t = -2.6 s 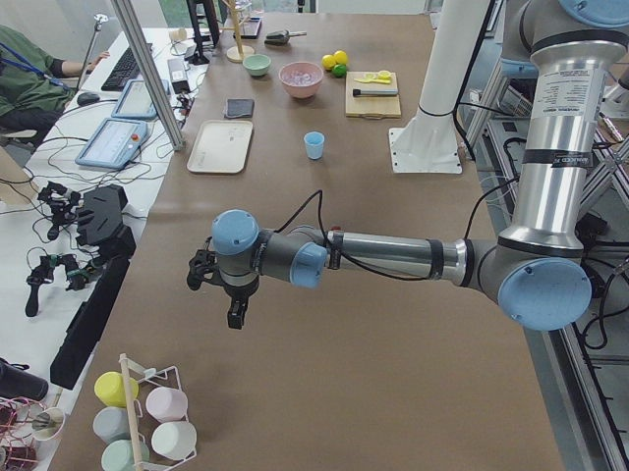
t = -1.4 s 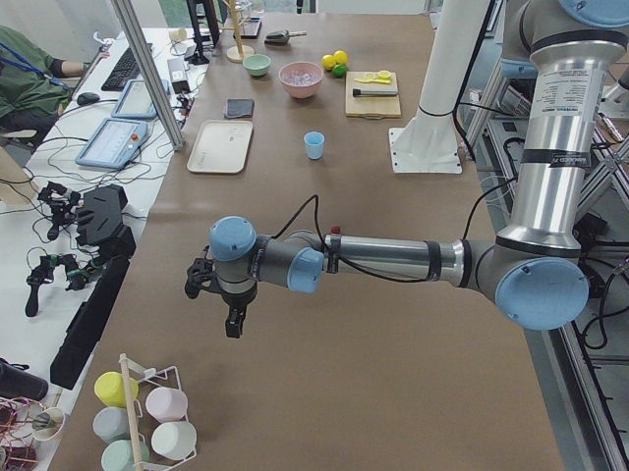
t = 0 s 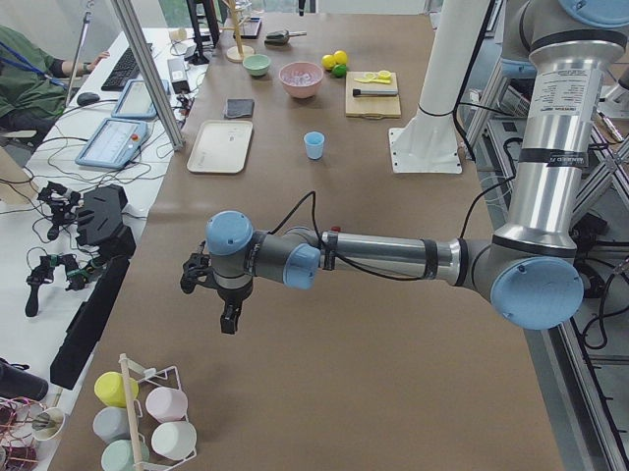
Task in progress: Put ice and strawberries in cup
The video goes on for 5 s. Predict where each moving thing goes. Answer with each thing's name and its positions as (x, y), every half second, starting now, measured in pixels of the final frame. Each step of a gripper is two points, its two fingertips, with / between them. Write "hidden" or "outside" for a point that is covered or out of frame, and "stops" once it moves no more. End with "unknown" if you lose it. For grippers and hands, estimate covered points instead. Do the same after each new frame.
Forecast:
right gripper: (301, 16)/(301, 12) (301, 16)/(301, 12) (301, 17)/(301, 13) (302, 17)/(302, 13) (304, 17)/(304, 13) (303, 17)/(303, 13) (302, 18)/(302, 14) (302, 19)/(302, 15) (301, 28)/(301, 24) (300, 43)/(300, 38) (299, 57)/(299, 53)

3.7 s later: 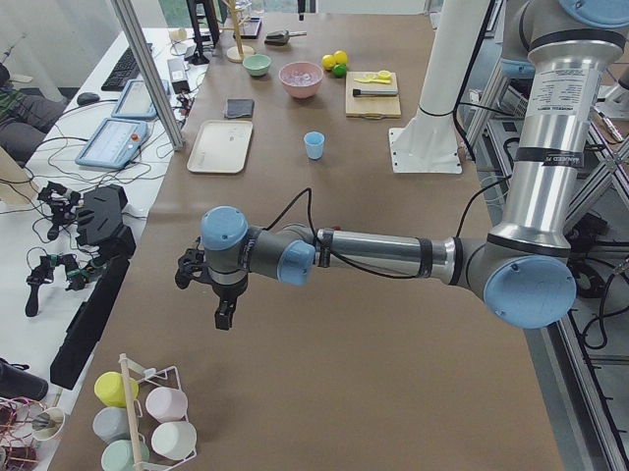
right gripper: (302, 20)/(302, 16) (301, 34)/(301, 30) (300, 49)/(300, 44) (299, 63)/(299, 59) (304, 74)/(303, 69) stops

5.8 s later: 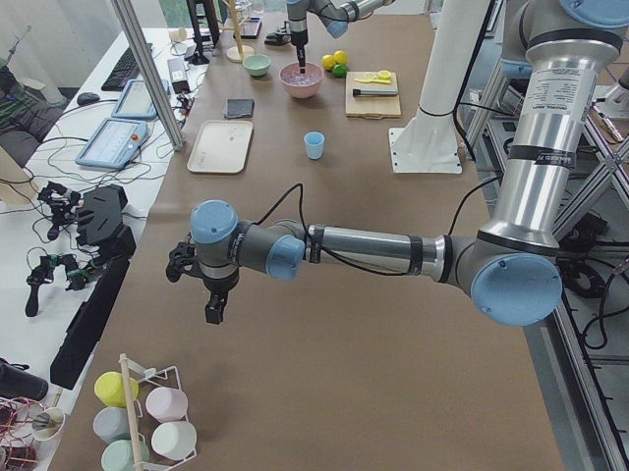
clear ice cube: (303, 71) (303, 87) (304, 102) (305, 118) (310, 127) (314, 135) hidden hidden hidden hidden hidden
right gripper: (303, 70)/(302, 67) (303, 87)/(303, 83) (304, 103)/(304, 100) (305, 120)/(306, 116) (310, 128)/(310, 124) (314, 135)/(315, 131) (313, 135)/(314, 130) (309, 125)/(310, 119) (302, 104)/(303, 98) (295, 84)/(296, 78) (291, 74)/(298, 68)

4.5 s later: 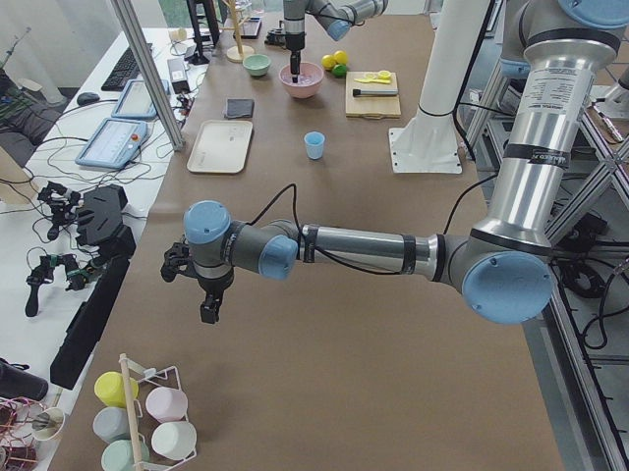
left gripper: (208, 322)/(211, 314) (204, 318)/(207, 310) (200, 314)/(203, 306) (196, 308)/(200, 301) (192, 303)/(196, 295) stops
right gripper: (295, 82)/(296, 77) (291, 74)/(298, 68) (287, 66)/(301, 60) (292, 73)/(306, 67) (297, 80)/(311, 74) (300, 83)/(314, 77) (301, 84)/(315, 79) (302, 85)/(315, 81) (303, 84)/(312, 81) (303, 82)/(309, 80) (300, 76)/(305, 74)

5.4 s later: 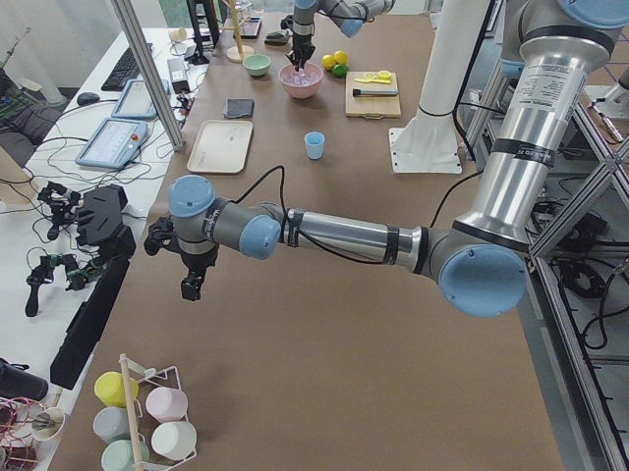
clear ice cube: (301, 73) (305, 90) (309, 106) (313, 123) hidden hidden hidden hidden hidden hidden hidden
left gripper: (189, 299)/(193, 291) (191, 304)/(195, 296) (193, 308)/(197, 301) stops
right gripper: (298, 72)/(303, 70) (302, 89)/(307, 87) (306, 106)/(311, 103) (310, 123)/(314, 120) (308, 125)/(316, 120) (307, 126)/(317, 120) (301, 108)/(311, 101) (296, 87)/(304, 79) (299, 78)/(303, 72) (302, 72)/(302, 67) (304, 74)/(304, 69)

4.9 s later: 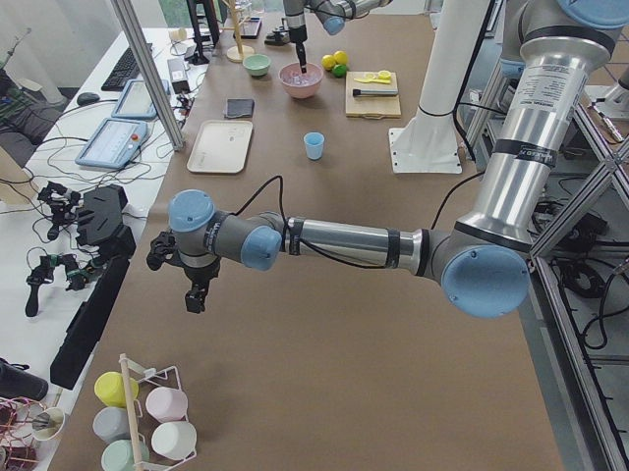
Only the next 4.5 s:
right gripper: (304, 74)/(304, 69) (304, 76)/(304, 71) (305, 79)/(304, 74) stops

